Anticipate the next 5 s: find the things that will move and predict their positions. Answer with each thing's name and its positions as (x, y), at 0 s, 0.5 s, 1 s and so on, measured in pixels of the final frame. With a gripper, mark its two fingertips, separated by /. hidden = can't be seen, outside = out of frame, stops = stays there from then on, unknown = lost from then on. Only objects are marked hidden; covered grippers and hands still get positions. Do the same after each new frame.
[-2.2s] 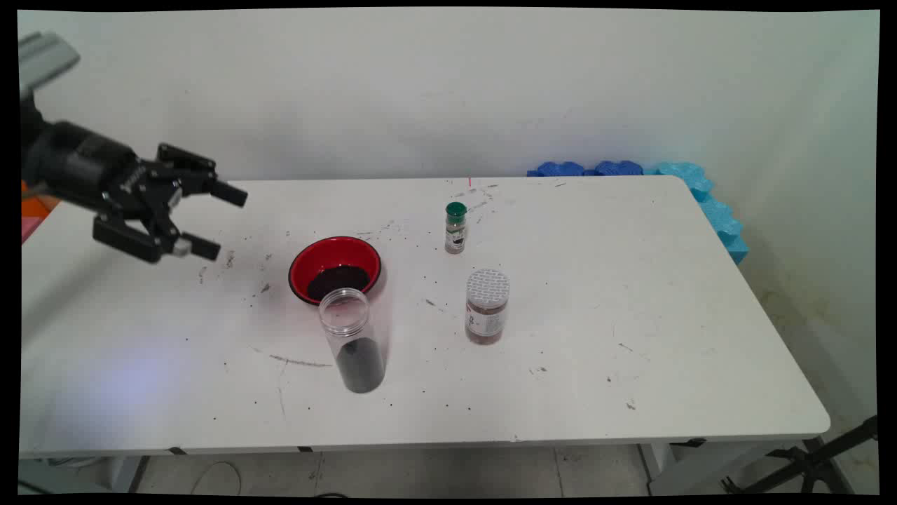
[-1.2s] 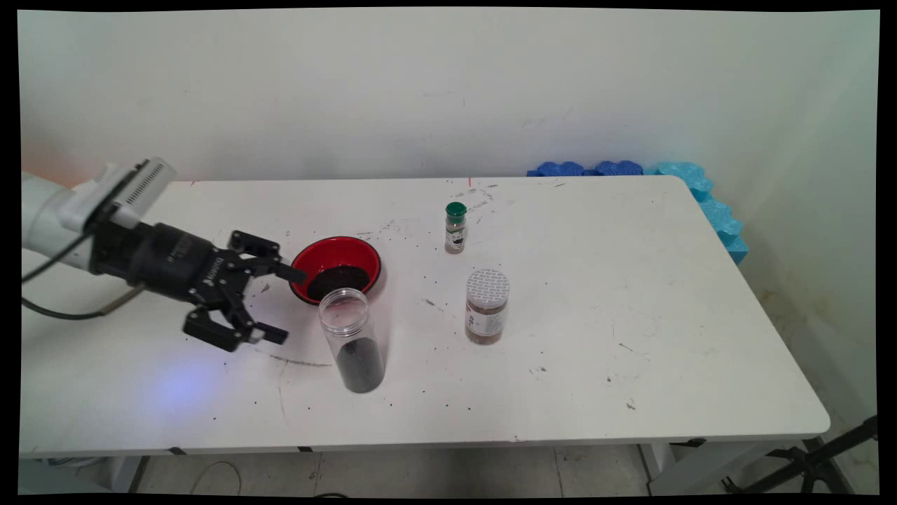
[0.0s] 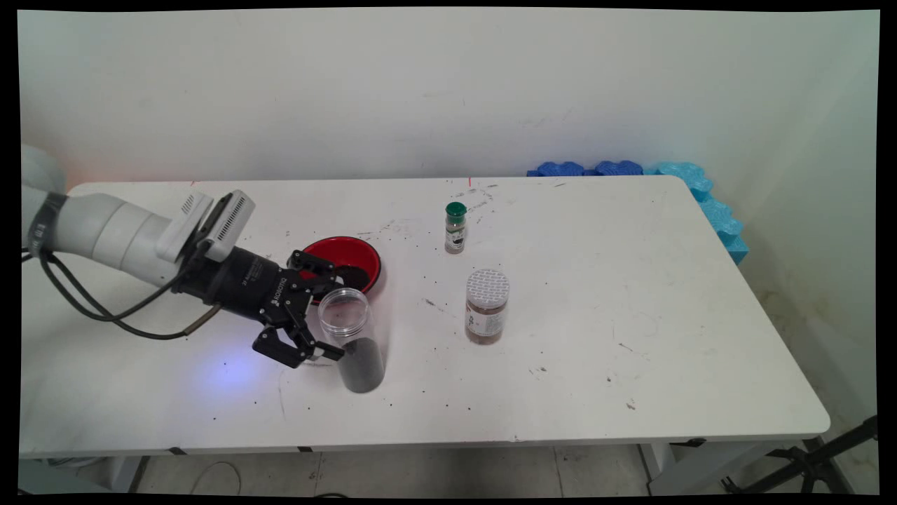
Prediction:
tall clear plastic jar: (353, 341) (355, 342) (336, 333) (310, 314) (290, 284) (280, 261) (282, 249) (285, 247) (290, 247) (295, 251) (302, 251)
black two-finger gripper: (342, 355)/(353, 292) (357, 354)/(365, 311) (333, 343)/(345, 300) (306, 320)/(320, 274) (285, 280)/(303, 246) (275, 246)/(294, 224) (281, 226)/(293, 214) (289, 220)/(293, 216) (300, 212)/(289, 230) (306, 210)/(289, 240) (312, 209)/(290, 246)

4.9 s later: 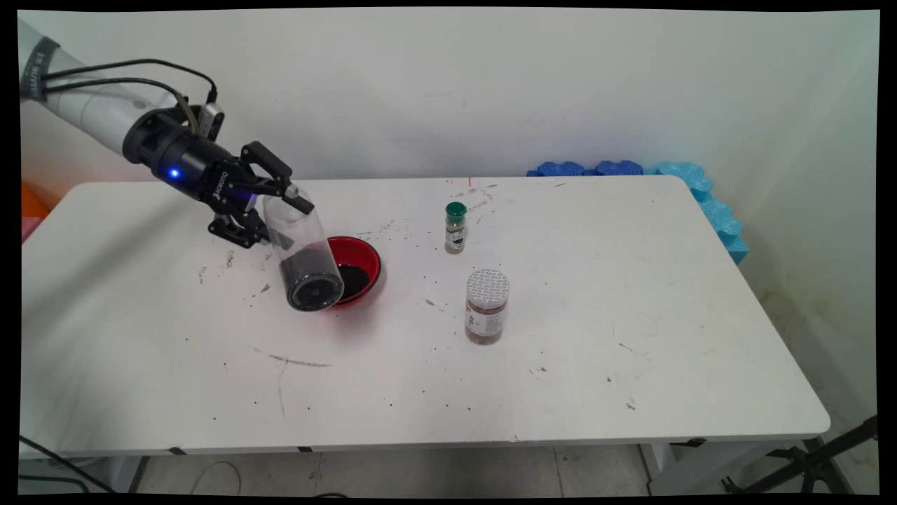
tall clear plastic jar: (301, 251) (307, 248) (323, 235) (334, 229) (344, 223) (350, 215) (352, 204) (352, 192) (351, 186) (350, 181) (345, 197)
black two-finger gripper: (311, 209)/(290, 245) (316, 212)/(290, 251) (329, 204)/(304, 251) (337, 202)/(316, 251) (343, 200)/(327, 249) (349, 197)/(333, 244) (350, 189)/(334, 235) (349, 179)/(334, 226) stops

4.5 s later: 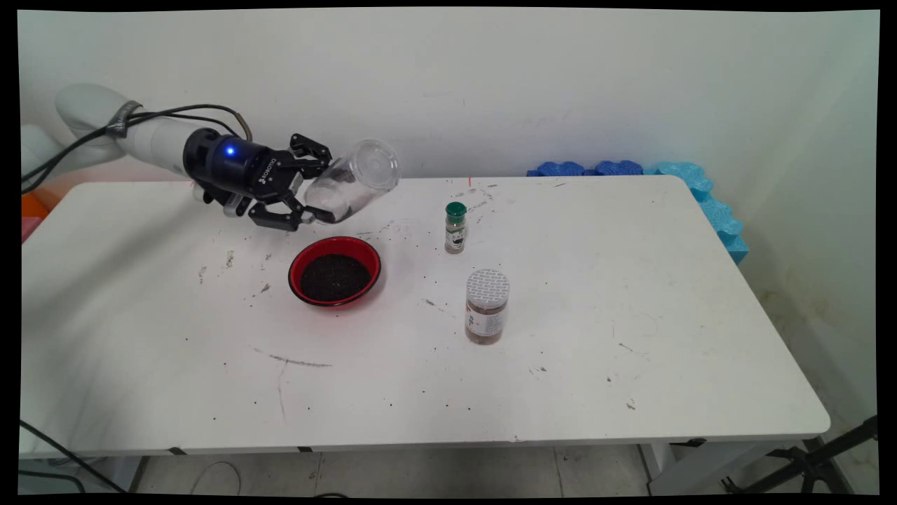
tall clear plastic jar: (350, 181) (345, 198) (338, 217) (329, 233) (323, 238) (319, 236) (324, 227) (329, 215) (331, 205) (336, 211) (345, 238)
black two-finger gripper: (348, 171)/(335, 219) (349, 177)/(331, 224) (345, 184)/(327, 227) (337, 193)/(325, 229) (331, 201)/(326, 223) (325, 210)/(326, 211) (323, 207)/(332, 195) (322, 203)/(336, 180) (322, 204)/(336, 169) (326, 217)/(340, 175) (335, 244)/(346, 201)

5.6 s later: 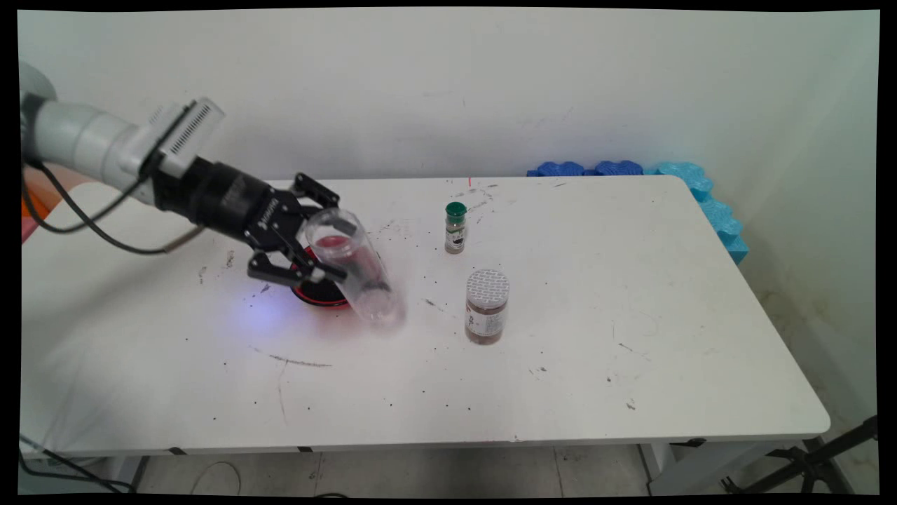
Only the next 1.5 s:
tall clear plastic jar: (355, 269) (368, 292) (381, 315) (390, 330)
black two-finger gripper: (345, 276)/(355, 231) (360, 300)/(369, 257) (374, 324)/(384, 282) (384, 339)/(394, 299)

